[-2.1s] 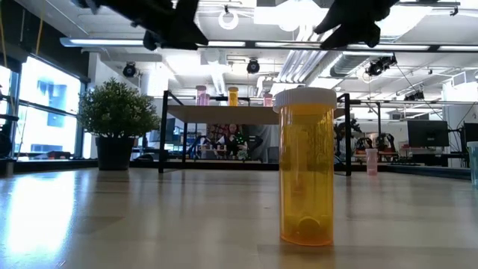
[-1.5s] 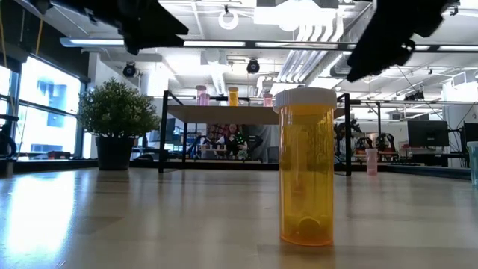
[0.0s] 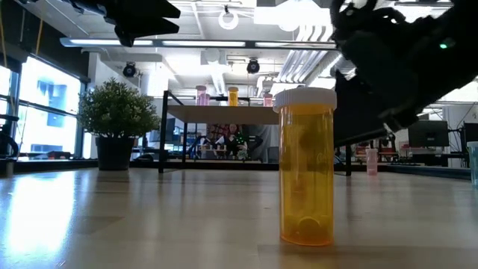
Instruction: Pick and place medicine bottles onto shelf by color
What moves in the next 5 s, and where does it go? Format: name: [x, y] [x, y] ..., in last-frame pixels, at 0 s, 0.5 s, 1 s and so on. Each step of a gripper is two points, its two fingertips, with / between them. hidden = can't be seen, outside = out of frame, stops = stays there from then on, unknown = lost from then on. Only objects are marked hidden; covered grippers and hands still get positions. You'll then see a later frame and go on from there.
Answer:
pink medicine bottle: hidden hidden hidden hidden [270, 61] [275, 52] [277, 71] [271, 93] [270, 97] stops
robot's left gripper: [180, 29]/[181, 16] [179, 29]/[181, 17] [179, 30]/[181, 18] [175, 30]/[180, 22] [175, 34]/[182, 28] [178, 40]/[185, 35] [178, 45]/[186, 41] stops
robot's right gripper: [303, 144]/[315, 147] [284, 149]/[295, 152] [286, 150]/[291, 151] [270, 107]/[276, 111] [264, 40]/[269, 44] [272, 44]/[276, 47] [272, 63]/[276, 66] [267, 82]/[270, 84] [265, 86]/[268, 88] [264, 92]/[267, 94] [266, 94]/[269, 96]

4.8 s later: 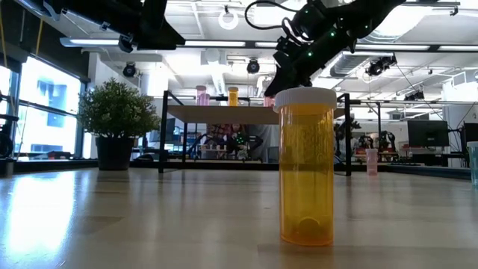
robot's left gripper: [177, 47]/[185, 43] [177, 47]/[185, 43] [177, 47]/[185, 43] [177, 47]/[185, 43] [182, 44]/[189, 38] [188, 31]/[190, 19] [184, 22]/[178, 2] [187, 17]/outside [209, 1]/outside [264, 27]/outside [299, 105]/[283, 88]
robot's right gripper: [265, 94]/[269, 96] [265, 94]/[269, 96] [263, 92]/[270, 95] [262, 74]/[269, 78] [275, 48]/[282, 55] [291, 50]/[298, 59] [311, 29]/[318, 44] [328, 2]/[332, 25] outside/[332, 20] stops

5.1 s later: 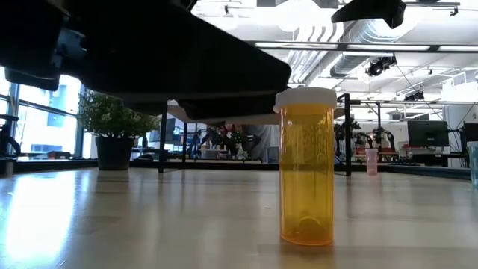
orange medicine bottle: [306, 166] [306, 166] [306, 166] [306, 166] [306, 166] [313, 131] [318, 39] [278, 30] [251, 52] [239, 75] [232, 87]
robot's left gripper: [300, 106]/[288, 90] [306, 113]/[293, 94] [328, 139]/[325, 127] [334, 123]/[331, 103] [333, 123]/[331, 111] [337, 96]/[337, 77] [332, 17]/outside [285, 15]/[287, 6] [250, 44]/[253, 40] [238, 73]/[242, 70] [233, 75]/[237, 73]
robot's right gripper: outside/[332, 19] outside/[332, 19] outside/[332, 19] outside/[332, 19] outside/[332, 19] outside/[332, 19] outside/[330, 14] outside outside [316, 3]/[326, 12] [314, 17]/[324, 24]

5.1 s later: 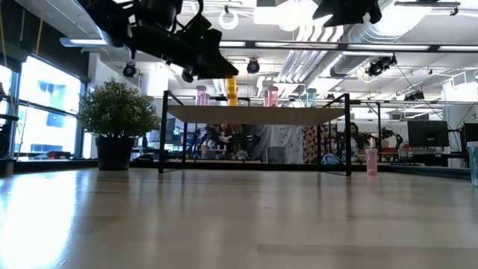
robot's left gripper: [233, 75]/[237, 73] [233, 84]/[238, 82] [233, 85]/[238, 83] [232, 86]/[237, 84] [230, 87]/[237, 85] [229, 86]/[238, 82] [228, 86]/[239, 81] [227, 76]/[238, 70] [221, 46]/[230, 39] [225, 32]/[228, 17] [214, 46]/[214, 27]
robot's right gripper: [312, 18]/[323, 25] [312, 19]/[322, 26] [312, 19]/[322, 26] [312, 19]/[322, 26] [312, 19]/[322, 26] [312, 19]/[322, 26] [312, 19]/[322, 26] [312, 19]/[322, 26] [315, 24]/[323, 35] [355, 48]/[363, 62] [409, 74]/[423, 91]

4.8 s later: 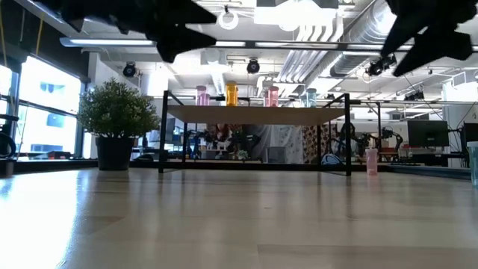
teal medicine bottle: [475, 164] [475, 164] [475, 164] [475, 164] [475, 164] [474, 164] [475, 164] [476, 164] [463, 150] [404, 106] [371, 93]
robot's left gripper: [217, 39]/[218, 19] [212, 40]/[211, 19] [210, 36]/[208, 13] stops
robot's right gripper: [382, 57]/[393, 75] [451, 98]/[473, 112] outside outside [458, 150]/outside [457, 150]/outside [461, 161]/outside [470, 161]/outside [459, 153]/[473, 149] [390, 91]/[400, 93] [357, 51]/[365, 55]

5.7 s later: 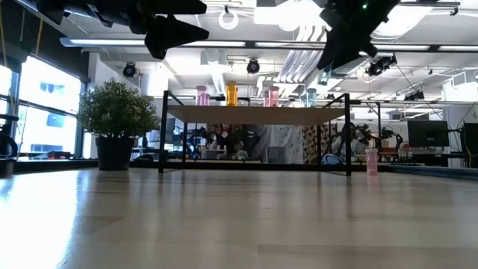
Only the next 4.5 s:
teal medicine bottle: [325, 75] [319, 91] [320, 87] [317, 95] stops
robot's right gripper: [319, 68]/[324, 71] [314, 87]/[318, 89] [315, 84]/[319, 86] [312, 95]/[317, 96] [313, 94]/[318, 96] [312, 94]/[317, 95] [310, 98]/[317, 100] [309, 98]/[318, 100] [309, 89]/[318, 91] [309, 77]/[318, 80]

